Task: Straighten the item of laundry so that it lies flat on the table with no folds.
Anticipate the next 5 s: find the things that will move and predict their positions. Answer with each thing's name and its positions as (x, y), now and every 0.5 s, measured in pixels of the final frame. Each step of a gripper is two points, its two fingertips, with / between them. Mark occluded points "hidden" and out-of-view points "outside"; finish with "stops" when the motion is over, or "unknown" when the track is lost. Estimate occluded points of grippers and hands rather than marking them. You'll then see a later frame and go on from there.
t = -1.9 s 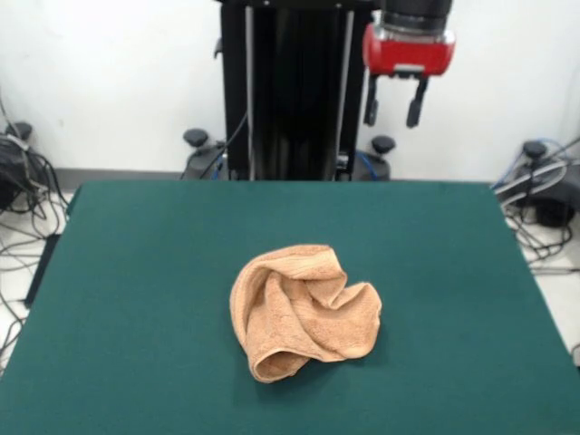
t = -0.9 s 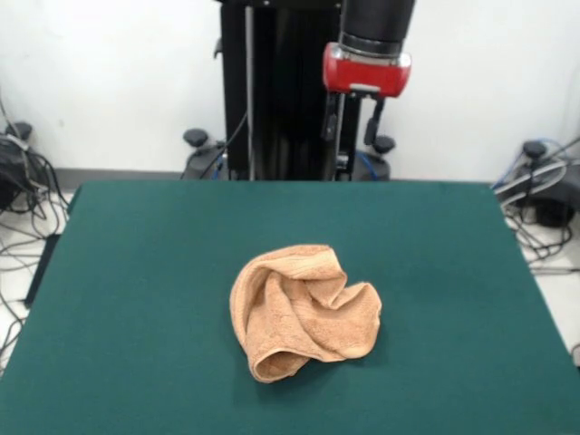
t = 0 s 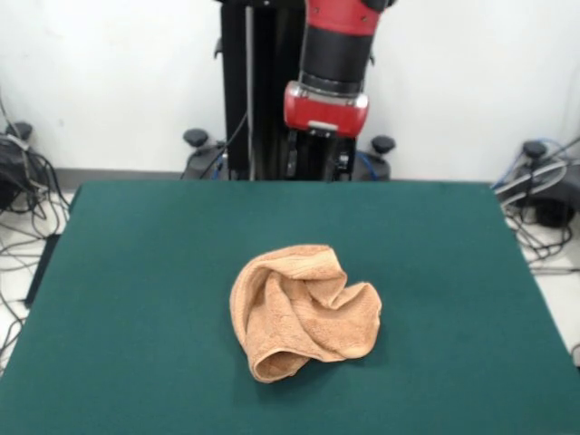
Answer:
red robot gripper: (290, 176)/(330, 182) (269, 190)/(308, 198) (245, 218)/(285, 230) (232, 253)/(275, 267) (221, 288)/(267, 306) (225, 320)/(270, 338) (236, 333)/(279, 351) (273, 314)/(317, 334) (253, 280)/(293, 308) (165, 255)/(190, 290) (117, 275)/(135, 309)

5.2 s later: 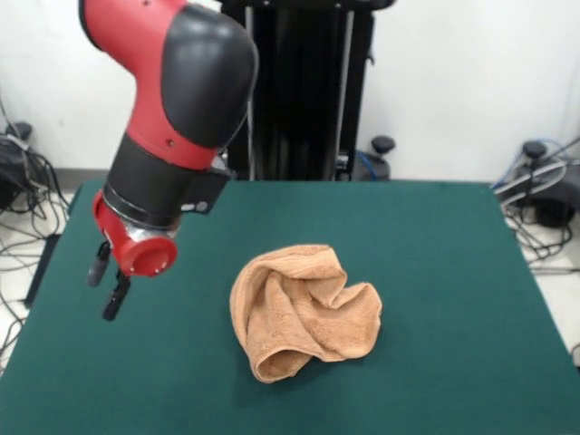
red robot gripper: (92, 285)/(108, 319) (123, 284)/(143, 317) (236, 266)/(262, 296) (268, 251)/(312, 264) (282, 246)/(329, 247) (323, 234)/(368, 236) (367, 231)/(408, 235) (357, 232)/(395, 237) (336, 227)/(372, 236) (322, 227)/(359, 241) (300, 238)/(336, 255)

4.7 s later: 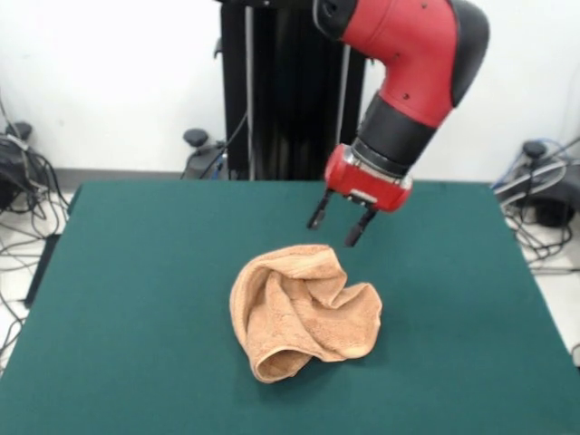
red robot gripper: (311, 228)/(348, 246) (288, 247)/(325, 264) (292, 268)/(328, 285) (312, 274)/(349, 291) (324, 275)/(361, 293) (311, 278)/(349, 296) (303, 280)/(341, 298) (314, 292)/(353, 306) (319, 297)/(358, 308) (327, 294)/(366, 306) (332, 291)/(371, 302)

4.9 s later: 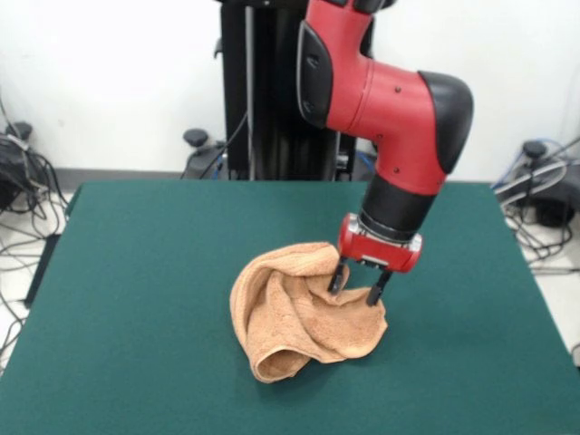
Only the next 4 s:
orange towel: (302, 313) (302, 311) (301, 307) (299, 304) (297, 298) (291, 285) (286, 286) (281, 287) (280, 289)
red robot gripper: (332, 293)/(371, 304) (332, 286)/(371, 297) (325, 267)/(363, 278) (312, 260)/(349, 271) (297, 251)/(334, 261) (280, 238)/(316, 246) (270, 232)/(306, 240) (255, 213)/(293, 223) (264, 204)/(296, 221)

